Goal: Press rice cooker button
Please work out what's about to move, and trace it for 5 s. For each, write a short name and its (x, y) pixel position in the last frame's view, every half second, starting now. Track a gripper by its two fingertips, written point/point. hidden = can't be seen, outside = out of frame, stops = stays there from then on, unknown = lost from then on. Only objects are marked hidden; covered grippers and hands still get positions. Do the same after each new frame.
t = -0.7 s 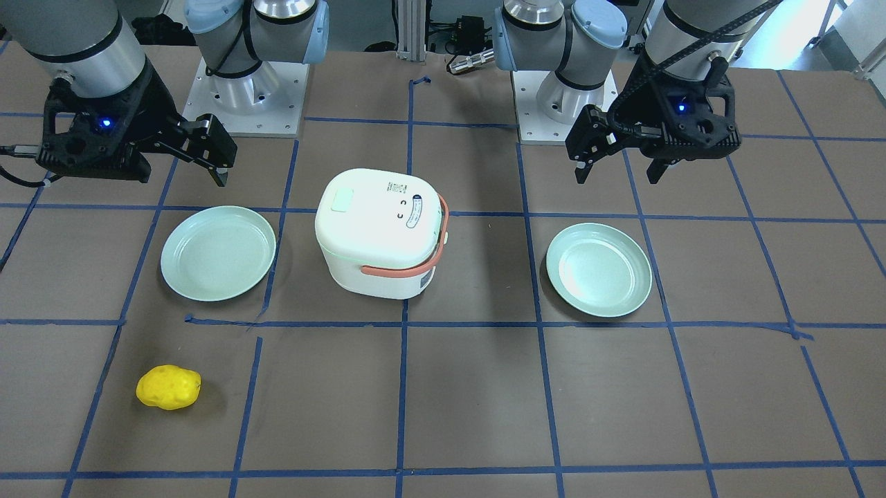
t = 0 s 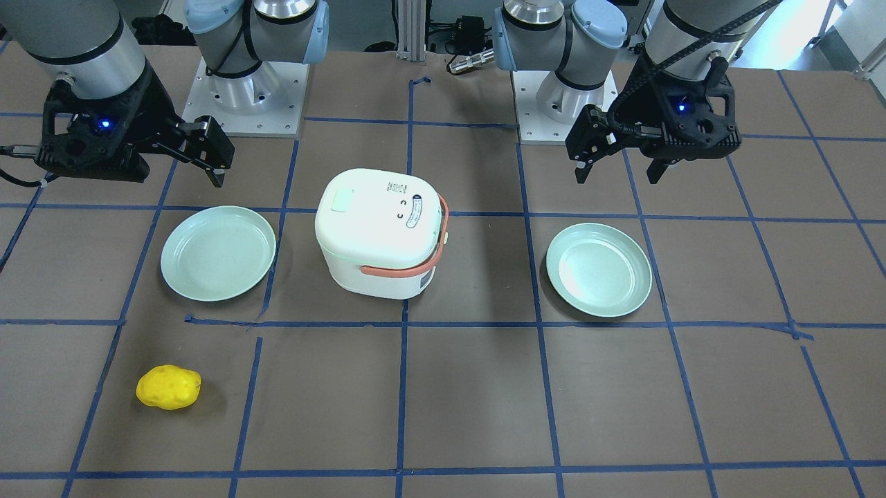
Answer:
robot's right gripper: (217, 181)/(145, 176) (217, 178)/(146, 173) (219, 178)/(148, 172) (224, 178)/(154, 171) (252, 181)/(216, 175) (288, 180)/(288, 180) (320, 196)/(320, 196) (333, 201)/(333, 201) stops

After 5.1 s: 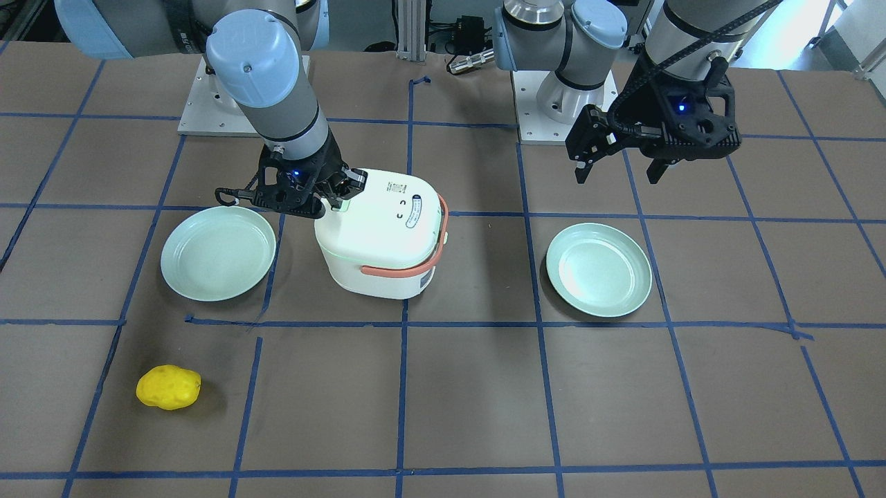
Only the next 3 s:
white rice cooker lid: (379, 216) (379, 211) (388, 197) (420, 187) (429, 184) stops
robot's right gripper: (336, 204)/(336, 204) (336, 206)/(333, 205) (332, 213)/(292, 206) (319, 213)/(254, 201) (291, 211)/(223, 200) (253, 201)/(183, 191) (237, 197)/(166, 188)

